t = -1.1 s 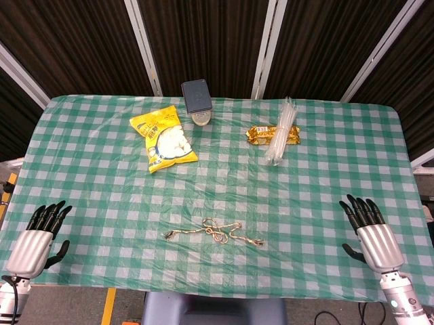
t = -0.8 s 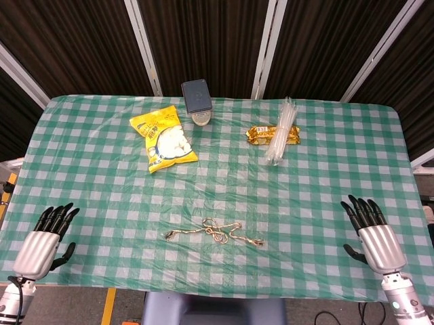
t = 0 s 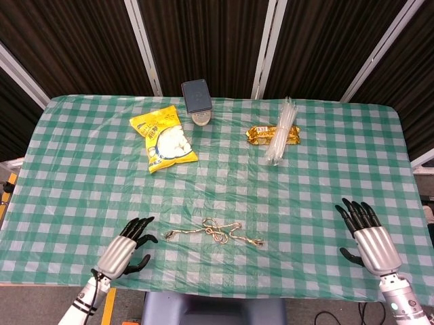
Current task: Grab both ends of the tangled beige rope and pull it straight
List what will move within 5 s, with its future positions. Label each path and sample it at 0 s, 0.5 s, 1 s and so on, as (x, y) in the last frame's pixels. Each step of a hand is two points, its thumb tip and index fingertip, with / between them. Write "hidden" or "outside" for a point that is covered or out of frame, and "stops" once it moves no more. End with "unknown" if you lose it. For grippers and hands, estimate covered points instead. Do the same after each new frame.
beige rope: (216, 233) (216, 233) (216, 233) (216, 233) (215, 234) (212, 234) (210, 234) (209, 233) (207, 233) (205, 221) (218, 209)
left robot hand: (149, 255)/(157, 242) (167, 246)/(172, 236) (172, 238)/(178, 228) (172, 235)/(174, 230) (169, 233)/(170, 230) (163, 233)/(165, 230) (160, 231)/(161, 228) (158, 230)/(160, 227) (157, 228)/(158, 225) (144, 210)/(144, 207) (122, 195)/(123, 192)
right robot hand: (341, 248)/(336, 206) (339, 250)/(334, 207) (341, 249)/(335, 207) (341, 249)/(334, 207) (320, 253)/(308, 213) (271, 251)/(262, 234) (257, 242)/(252, 235) (258, 244)/(255, 239) (258, 243)/(256, 239) (280, 222)/(278, 218) (321, 208)/(320, 204)

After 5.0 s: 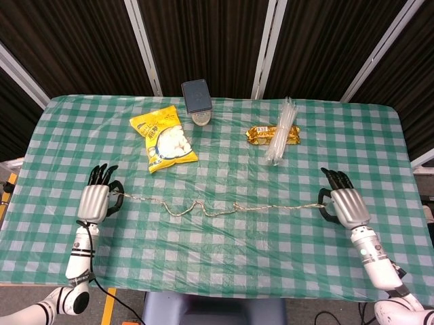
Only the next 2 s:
beige rope: (218, 209) (231, 202) (233, 202) (231, 209) (230, 209)
left robot hand: (122, 195)/(123, 192) (106, 191)/(106, 188) (104, 194)/(104, 192) (110, 202)/(111, 198) (110, 202)/(106, 173)
right robot hand: (321, 208)/(320, 204) (355, 206)/(356, 202) (361, 210)/(361, 207) (351, 215)/(352, 211) (357, 217)/(355, 186)

